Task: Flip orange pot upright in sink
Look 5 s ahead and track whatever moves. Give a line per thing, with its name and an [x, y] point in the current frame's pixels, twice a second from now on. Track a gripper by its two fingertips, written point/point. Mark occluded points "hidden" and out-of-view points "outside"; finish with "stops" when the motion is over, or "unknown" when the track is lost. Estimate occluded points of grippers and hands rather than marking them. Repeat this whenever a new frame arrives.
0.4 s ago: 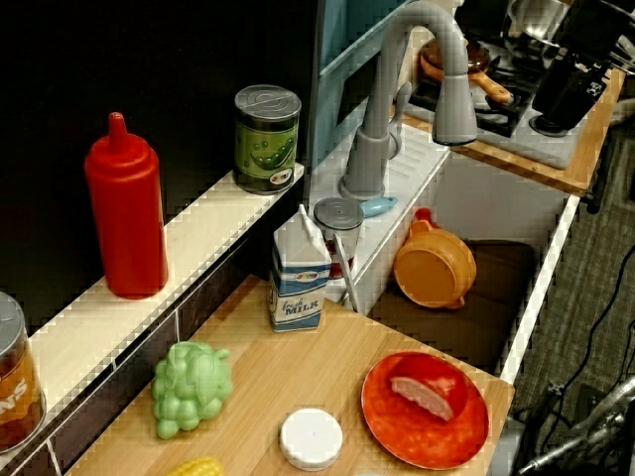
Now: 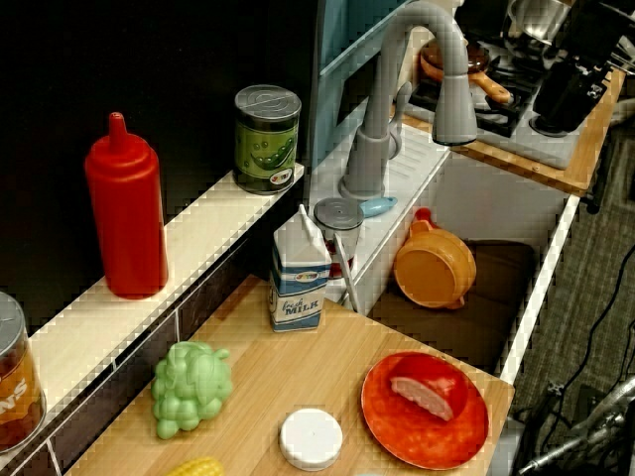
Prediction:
orange pot: [435, 266] [435, 266] [435, 266] [435, 266] [435, 266] [435, 266] [435, 266] [435, 268] [435, 270] [443, 267] [450, 272]
black robot gripper: [539, 110]/[558, 129] [511, 144]/[530, 162] [484, 178]/[502, 195] [456, 211]/[475, 227] [452, 219]/[470, 236] [455, 220]/[472, 239] [454, 224]/[469, 244] [449, 231]/[462, 253] [444, 238]/[454, 262] [453, 247]/[459, 266] [459, 252]/[464, 268]

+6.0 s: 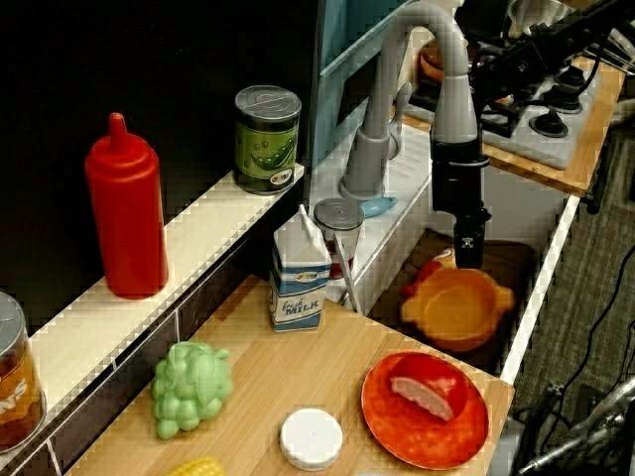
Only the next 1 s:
orange pot: [457, 308] [444, 315] [436, 319]

